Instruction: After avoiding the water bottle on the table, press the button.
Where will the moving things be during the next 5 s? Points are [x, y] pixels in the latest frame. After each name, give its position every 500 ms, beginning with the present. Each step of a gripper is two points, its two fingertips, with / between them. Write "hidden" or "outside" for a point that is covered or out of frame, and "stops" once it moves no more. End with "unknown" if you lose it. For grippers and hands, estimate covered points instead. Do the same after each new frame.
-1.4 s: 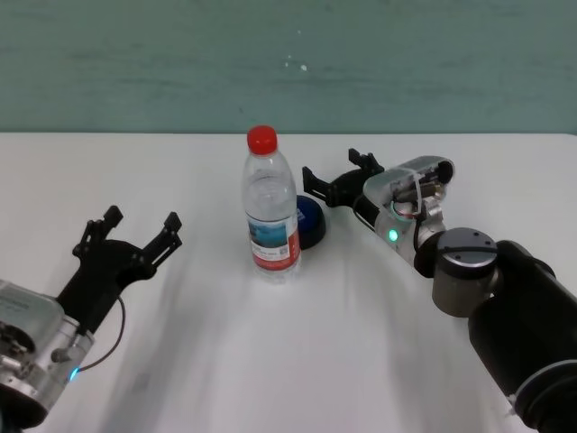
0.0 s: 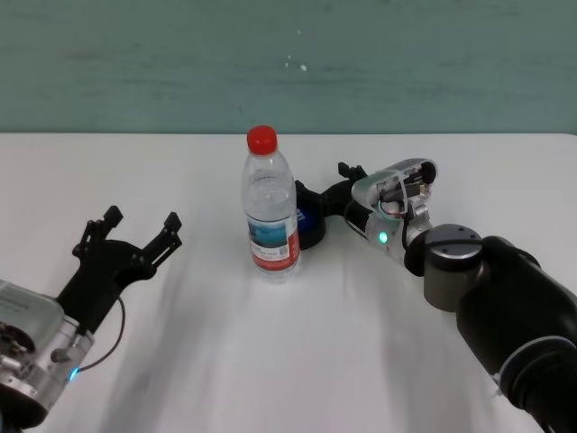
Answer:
robot's right gripper: [291, 182]/[333, 166] [292, 179]/[334, 162] [296, 165]/[341, 147] [315, 163]/[363, 145] [330, 170]/[380, 153] [327, 183]/[380, 165] [324, 198]/[378, 180] [324, 209]/[379, 191] [321, 217]/[376, 199] stops

